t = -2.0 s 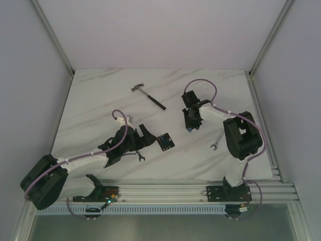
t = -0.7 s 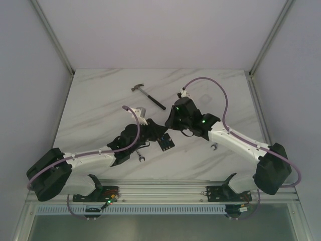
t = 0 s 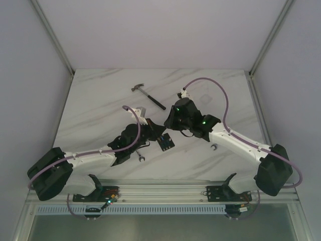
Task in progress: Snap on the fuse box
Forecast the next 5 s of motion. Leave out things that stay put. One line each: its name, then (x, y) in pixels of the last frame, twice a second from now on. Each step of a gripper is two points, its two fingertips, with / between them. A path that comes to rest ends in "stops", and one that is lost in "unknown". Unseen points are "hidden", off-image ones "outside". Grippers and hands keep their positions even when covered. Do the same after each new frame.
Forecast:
small blue fuse: (166, 127) (162, 123) (161, 125) (167, 132) (168, 134) (168, 132) (168, 131) hidden (164, 139) (163, 139) hidden
robot's left gripper: (165, 127)/(165, 127) (162, 124)/(162, 124) (160, 127)/(160, 127) (166, 133)/(166, 133) (166, 136)/(166, 136) (166, 136)/(166, 136) (154, 128)/(160, 131) (149, 137)/(158, 137) (153, 142)/(161, 140) stops
robot's right gripper: (165, 124)/(168, 124) (165, 120)/(172, 120) (167, 127)/(173, 120) (165, 135)/(168, 127) (167, 136)/(168, 132) (167, 135)/(167, 135) (169, 128)/(169, 128) (171, 130)/(171, 130) (167, 135)/(167, 135) stops

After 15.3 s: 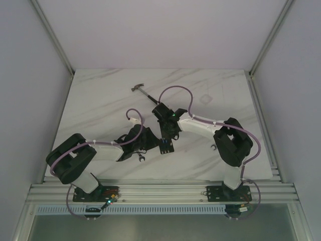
robot's left gripper: (159, 143)/(162, 142) (159, 143)/(162, 142) (160, 144)/(162, 143) (160, 144)/(163, 143) (160, 144)/(163, 143) (160, 144)/(163, 143) (160, 144)/(162, 143) (155, 141)/(160, 139) (144, 137)/(153, 134) (128, 138)/(142, 134) (111, 135)/(127, 132)
robot's right gripper: (166, 139)/(167, 139) (166, 140)/(166, 139) (163, 137)/(166, 136) (166, 139)/(169, 138) (167, 141)/(168, 140) (168, 141)/(168, 141) (168, 141)/(168, 141) (164, 139)/(167, 137) (167, 125)/(176, 122) (180, 124)/(196, 121) (196, 105)/(212, 106)

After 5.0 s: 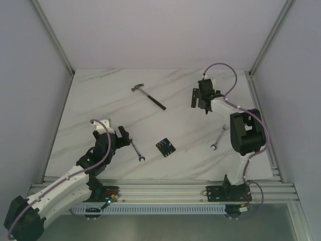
clear plastic fuse box cover: hidden hidden (206, 99) (205, 102) (205, 107) (200, 114) (189, 127) hidden hidden hidden hidden
robot's left gripper: (111, 135)/(127, 132) (105, 134)/(121, 131) (105, 135)/(122, 133) (105, 135)/(121, 132) (105, 135)/(121, 132) (105, 136)/(122, 133) (106, 136)/(123, 133) (121, 140)/(135, 138) (141, 143)/(149, 141) (153, 145)/(159, 144) (156, 148)/(161, 147)
robot's right gripper: (196, 105)/(212, 106) (200, 90)/(215, 92) (204, 95)/(218, 97) (206, 99)/(219, 102) (204, 102)/(213, 103) (195, 113)/(204, 113) (183, 129)/(192, 127) (178, 133)/(191, 129) (172, 140)/(176, 139) (168, 146)/(170, 145) (169, 147)/(169, 147)

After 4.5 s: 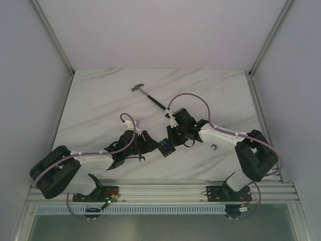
clear plastic fuse box cover: hidden hidden hidden hidden hidden hidden (184, 133) (183, 133) (181, 134) (167, 142) (166, 145)
robot's left gripper: (153, 145)/(159, 144) (156, 148)/(161, 147) (158, 150)/(161, 149) (159, 151)/(161, 150) (159, 151)/(161, 150) (154, 145)/(158, 144) (132, 138)/(143, 134) (115, 136)/(131, 133) (109, 135)/(125, 132) stops
robot's right gripper: (168, 146)/(170, 145) (169, 147)/(169, 147) (168, 147)/(168, 147) (168, 148)/(168, 148) (167, 148)/(168, 148) (169, 143)/(173, 141) (177, 133)/(191, 130) (182, 134)/(192, 131) (176, 134)/(185, 131) (164, 144)/(172, 139) (162, 149)/(170, 144)

